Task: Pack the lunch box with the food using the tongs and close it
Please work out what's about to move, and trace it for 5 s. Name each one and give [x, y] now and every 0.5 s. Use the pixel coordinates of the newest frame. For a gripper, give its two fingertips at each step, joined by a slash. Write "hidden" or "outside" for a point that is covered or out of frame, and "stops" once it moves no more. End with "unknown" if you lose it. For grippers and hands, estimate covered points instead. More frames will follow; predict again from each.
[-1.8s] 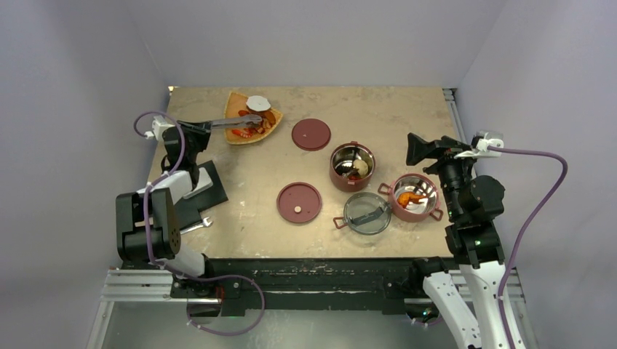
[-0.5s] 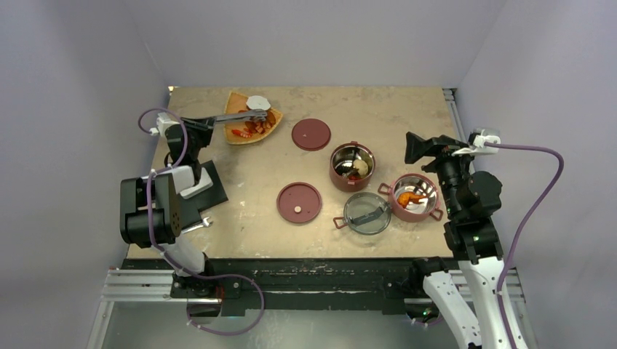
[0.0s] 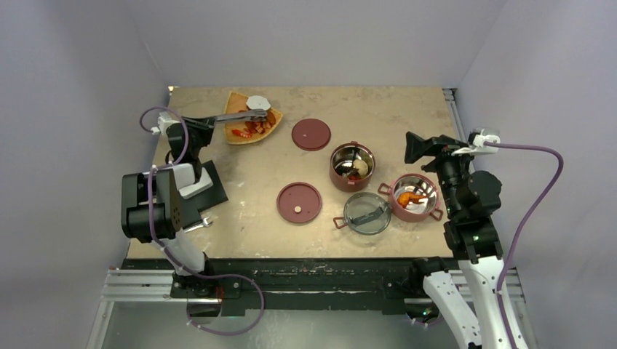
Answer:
metal tongs: [234, 117] [234, 114] [236, 113] [235, 113] [231, 115] [224, 119] [233, 122] [259, 139] [282, 152] [292, 144] [305, 137]
flat white food piece: [257, 103] [258, 103] [258, 103] [258, 103] [255, 103] [253, 107] [269, 117] [295, 160] [311, 191] [325, 177] [339, 166]
robot's left gripper: [213, 122]/[214, 117] [213, 117]/[214, 113] [214, 117]/[214, 113] [213, 116]/[214, 112] [209, 119]/[209, 116] [201, 123]/[201, 120] [206, 121]/[207, 119] [249, 129]/[251, 128] [271, 127]/[272, 126] [277, 121]/[278, 119] [293, 116]/[294, 114]

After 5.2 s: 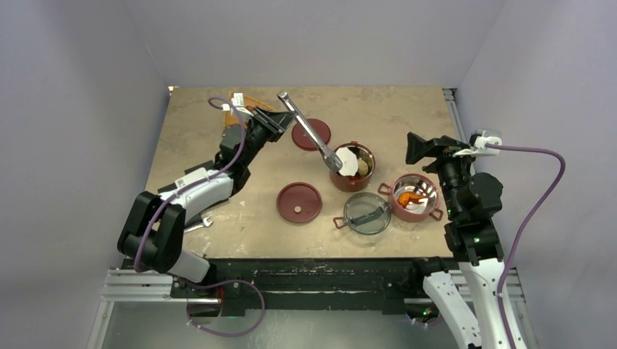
metal tongs: [311, 133] [314, 134] [316, 136] [316, 137] [317, 138] [316, 135] [303, 127] [288, 139] [284, 157] [284, 166] [285, 168]
robot's left gripper: [294, 113]/[296, 112] [300, 117]/[302, 116] [300, 120]/[302, 119] [300, 121]/[302, 119] [300, 121]/[302, 119] [297, 116]/[299, 114] [286, 110]/[289, 108] [271, 118]/[274, 117] [273, 139]/[276, 138] [272, 146]/[275, 146] [271, 149]/[275, 149]
robot's right gripper: [410, 132]/[442, 134] [410, 132]/[442, 135] [410, 132]/[442, 135] [410, 132]/[442, 135] [410, 132]/[442, 135] [410, 132]/[442, 135] [410, 132]/[442, 135] [371, 141]/[396, 130] [289, 180]/[305, 157] [278, 180]/[294, 162] [280, 175]/[286, 167]

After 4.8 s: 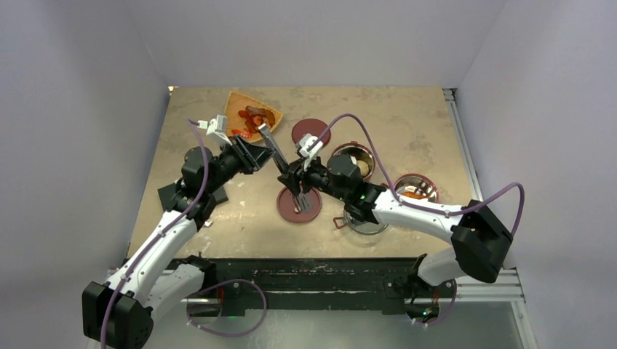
metal tongs: [284, 170] [286, 168] [284, 169] [282, 170] [276, 152] [251, 122] [232, 111] [229, 113] [230, 107] [231, 105] [232, 103]
robot's left gripper: [271, 149]/[275, 148] [269, 153]/[277, 152] [279, 156]/[287, 155] [280, 154]/[284, 154] [276, 143]/[280, 143] [236, 106]/[243, 104] [204, 95]/[211, 91] [206, 104]/[212, 99] [209, 95]/[214, 90] stops
robot's right gripper: [278, 177]/[289, 165] [280, 171]/[285, 166] [277, 172]/[281, 168] [276, 174]/[281, 169] [285, 168]/[298, 156] [324, 159]/[350, 148] [336, 150]/[364, 143] [333, 149]/[362, 142] [331, 149]/[359, 143] stops

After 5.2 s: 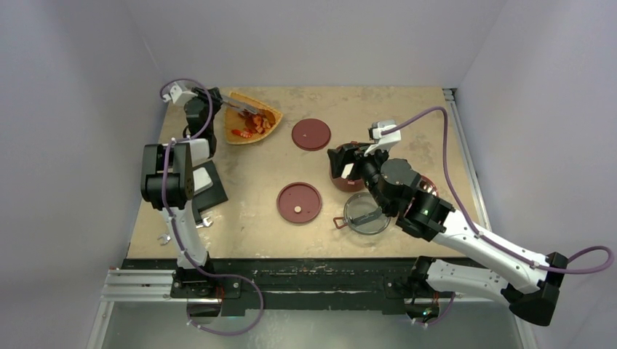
metal tongs: [233, 102] [233, 100] [220, 90] [244, 92] [301, 119] [322, 135] [324, 138] [323, 138] [322, 137] [319, 131] [306, 114]
brown sausage: [255, 111] [255, 109] [254, 99] [286, 109] [337, 149] [352, 169] [352, 172] [350, 172] [349, 172] [348, 171] [344, 170]
robot's left gripper: [212, 93]/[216, 88] [213, 92]/[215, 89] [204, 85]/[207, 82] [227, 79]/[229, 77] [297, 103]/[300, 102] [319, 124]/[322, 123] [319, 120]/[322, 119] [318, 121]/[321, 120] [317, 122]/[322, 120] [313, 119]/[319, 118] [305, 98]/[312, 98]
robot's right gripper: [329, 149]/[357, 143] [330, 148]/[357, 143] [338, 143]/[365, 138] [373, 126]/[400, 127] [378, 131]/[405, 132] stops

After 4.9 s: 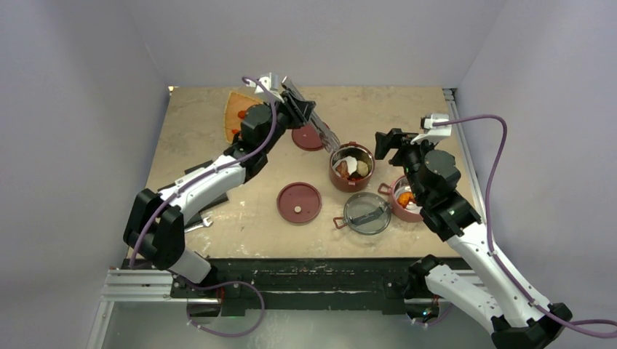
metal tongs: [312, 117] [264, 109] [219, 120] [215, 121] [214, 123] [214, 124] [215, 124] [215, 123] [216, 122] [218, 120] [246, 120]
red-orange shrimp: [240, 133] hidden [240, 133] [240, 133] [240, 133] [240, 133] [240, 132] [241, 131] [241, 130] [243, 128] [272, 132]
robot's left gripper: [307, 102]/[313, 102] [249, 91]/[256, 89] [214, 112]/[221, 108] [206, 113]/[212, 108] [203, 116]/[208, 110] [203, 118]/[208, 112] [203, 120]/[208, 114] [205, 120]/[210, 114] [208, 118]/[211, 113] [204, 112]/[207, 109] [222, 107]/[226, 104]

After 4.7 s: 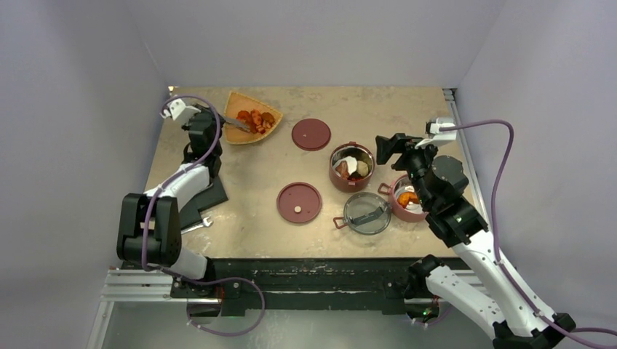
metal tongs: [219, 118] [269, 122] [307, 130] [327, 141] [331, 141] [303, 125] [276, 110] [248, 101] [229, 104] stops
red-orange shrimp: [245, 126] [296, 136] [334, 148] [350, 162] [353, 162] [354, 167] [354, 173] stops
robot's left gripper: [208, 111]/[211, 107] [255, 107]/[259, 105] [311, 120]/[315, 120] [323, 127]/[327, 126] [327, 126]/[331, 126] [326, 125]/[332, 125] [300, 106]/[306, 105] [230, 87]/[237, 84] [213, 94]/[220, 90] [213, 88]/[221, 84] [215, 86]/[223, 82]

